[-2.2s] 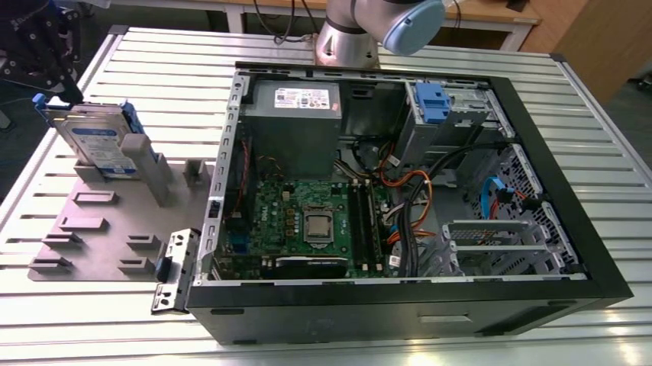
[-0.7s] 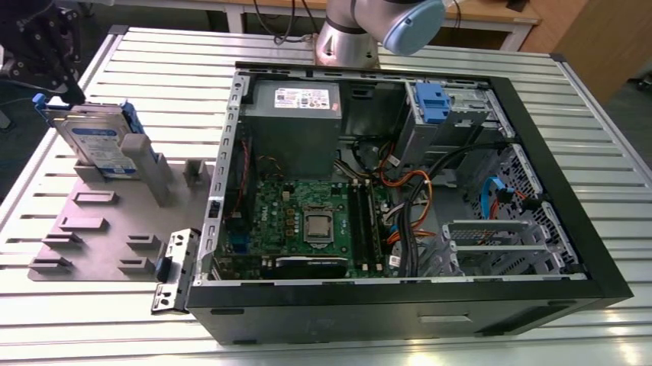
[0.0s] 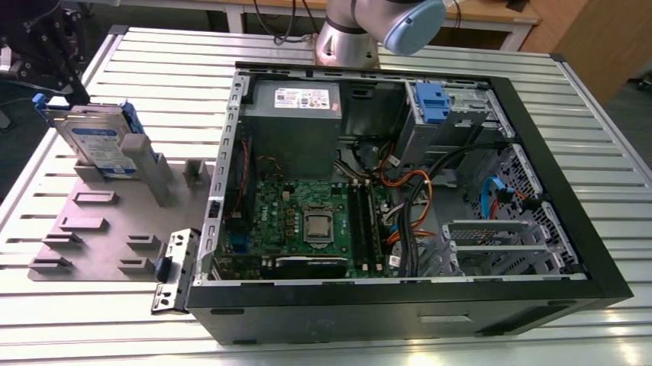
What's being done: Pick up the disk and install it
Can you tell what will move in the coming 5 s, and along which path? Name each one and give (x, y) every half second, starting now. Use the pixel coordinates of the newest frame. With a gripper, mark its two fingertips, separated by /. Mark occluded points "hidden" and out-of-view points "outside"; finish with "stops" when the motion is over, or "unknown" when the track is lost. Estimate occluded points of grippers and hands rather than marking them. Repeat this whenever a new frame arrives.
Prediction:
gripper: (85, 106)/(85, 107) (86, 106)/(86, 107) (87, 106)/(87, 107) (87, 106)/(87, 107) (87, 106)/(87, 107) (89, 104)/(85, 109) (92, 99)/(81, 114) (95, 93)/(77, 118) (96, 91)/(75, 119) (98, 95)/(78, 123) (101, 100)/(81, 128)

